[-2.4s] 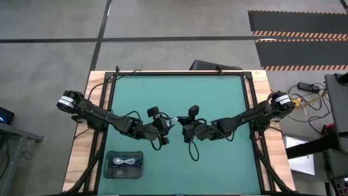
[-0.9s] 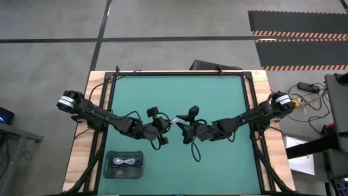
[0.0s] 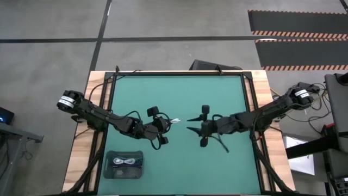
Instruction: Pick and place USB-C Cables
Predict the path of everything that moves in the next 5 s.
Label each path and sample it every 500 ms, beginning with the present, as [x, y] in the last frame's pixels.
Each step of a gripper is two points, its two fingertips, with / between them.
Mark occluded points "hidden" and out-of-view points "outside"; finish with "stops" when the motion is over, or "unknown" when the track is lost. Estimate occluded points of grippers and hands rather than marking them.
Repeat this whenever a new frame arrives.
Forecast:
white coiled USB-C cable: [173, 121] [174, 124] [175, 131] [168, 138] [156, 149] [142, 165] [130, 169] [128, 168] [125, 168] [123, 169] [122, 169]
robot's left gripper: [172, 120]/[172, 121] [173, 121]/[173, 122] [176, 131]/[176, 132] [167, 135]/[168, 137] [155, 146]/[155, 147] [141, 164]/[141, 165] [126, 166]/[126, 168] [127, 168]/[127, 169] [125, 168]/[125, 169] [124, 169]/[124, 170] [123, 169]/[123, 170]
robot's right gripper: [186, 127]/[186, 122] [198, 115]/[198, 110] [201, 111]/[202, 106] [204, 110]/[205, 106] stops

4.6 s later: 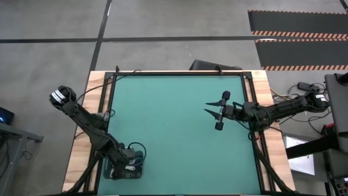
robot's left gripper: [123, 169]/[123, 170] [123, 169]/[123, 170] [122, 169]/[122, 170] [122, 169]/[122, 170] [122, 169]/[122, 170] [122, 168]/[122, 172] [125, 173]/[125, 177] [149, 156]/[148, 160] [156, 139]/[156, 140] [157, 130]/[157, 130] [154, 128]/[154, 128]
robot's right gripper: [204, 108]/[205, 104] [204, 108]/[205, 104] [204, 108]/[205, 104] [204, 108]/[205, 104] [204, 108]/[205, 104] [204, 108]/[205, 104] [204, 109]/[205, 104] [204, 112]/[205, 107] [204, 112]/[205, 107] [210, 109]/[211, 104] [214, 108]/[214, 104]

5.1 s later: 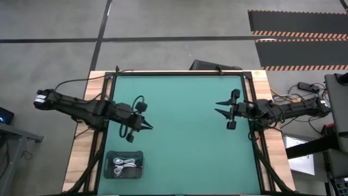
robot's left gripper: [153, 127]/[153, 128] [146, 122]/[146, 123] [140, 121]/[140, 121] [135, 120]/[135, 120] [136, 121]/[136, 121] [138, 120]/[138, 120] [139, 121]/[139, 121] [139, 122]/[139, 122] stops
robot's right gripper: [215, 108]/[216, 104] [220, 106]/[221, 102] [225, 105]/[226, 100] [224, 105]/[225, 102] [222, 108]/[223, 105] [220, 110]/[221, 107] stops

